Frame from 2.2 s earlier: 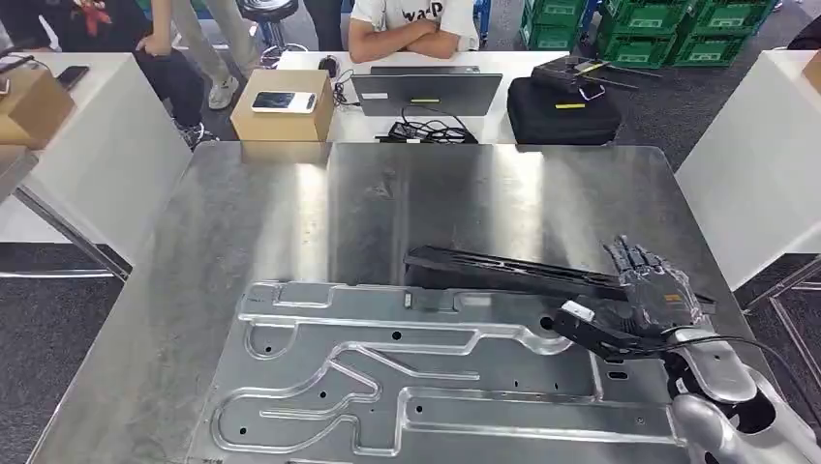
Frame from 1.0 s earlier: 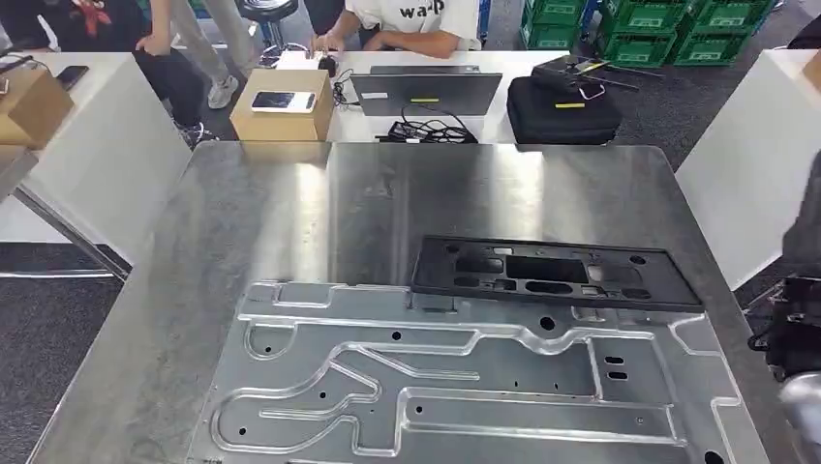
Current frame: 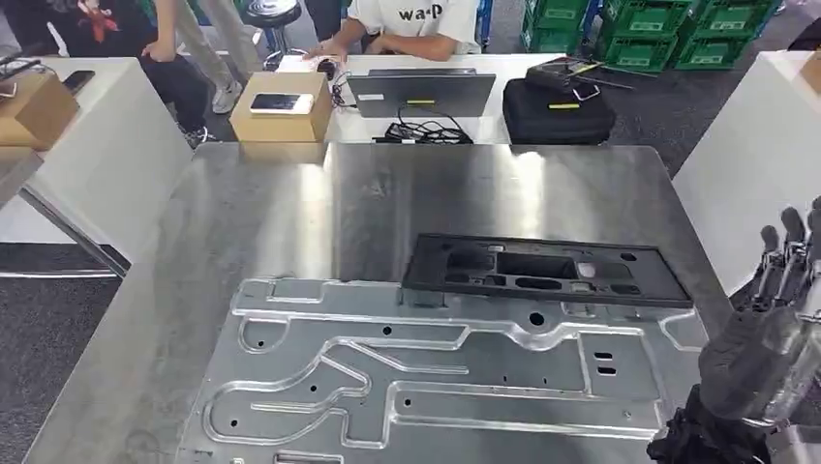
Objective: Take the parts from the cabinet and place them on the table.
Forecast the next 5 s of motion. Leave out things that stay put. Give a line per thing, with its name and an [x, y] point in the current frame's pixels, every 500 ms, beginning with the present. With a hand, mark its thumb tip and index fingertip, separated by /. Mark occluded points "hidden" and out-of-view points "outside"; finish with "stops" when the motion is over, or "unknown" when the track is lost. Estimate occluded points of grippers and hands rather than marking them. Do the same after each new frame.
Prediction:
black plastic panel: [545, 269] [549, 253] [542, 225] [542, 200] [538, 177] [526, 156] [540, 142] [585, 146] [656, 166] [720, 186] [761, 207]
right robot hand: [752, 311]/[768, 231] [726, 323]/[744, 244] [721, 324]/[739, 245] [716, 326]/[733, 247] [713, 328]/[728, 247] [723, 333]/[726, 247] [735, 339]/[726, 248] [731, 338]/[725, 251] [726, 339]/[716, 252] [721, 340]/[708, 254] [720, 340]/[703, 255]

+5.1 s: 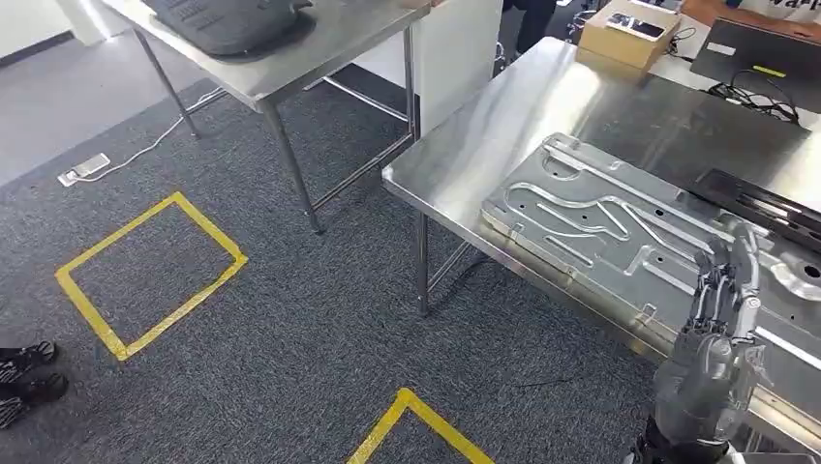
right robot hand: [720, 340]/[702, 255] [717, 338]/[702, 254] [716, 336]/[700, 251] [718, 335]/[702, 251] [717, 332]/[704, 246] [717, 329]/[706, 246] [716, 328]/[705, 245] [715, 328]/[704, 244] [714, 327]/[702, 244] [712, 325]/[700, 242] [710, 321]/[699, 242]

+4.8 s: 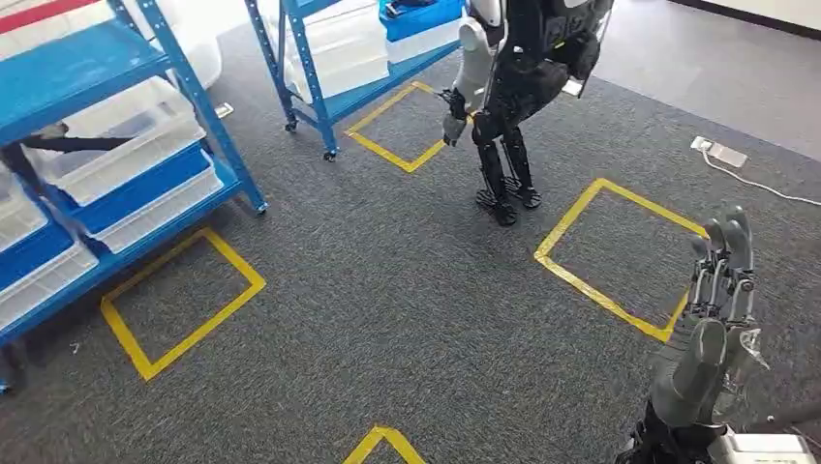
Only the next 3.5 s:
right robot hand: [711, 322]/[698, 240] [709, 320]/[700, 245] [708, 319]/[699, 242] [702, 322]/[694, 246] [671, 321]/[661, 253] [576, 327]/[572, 276] outside outside

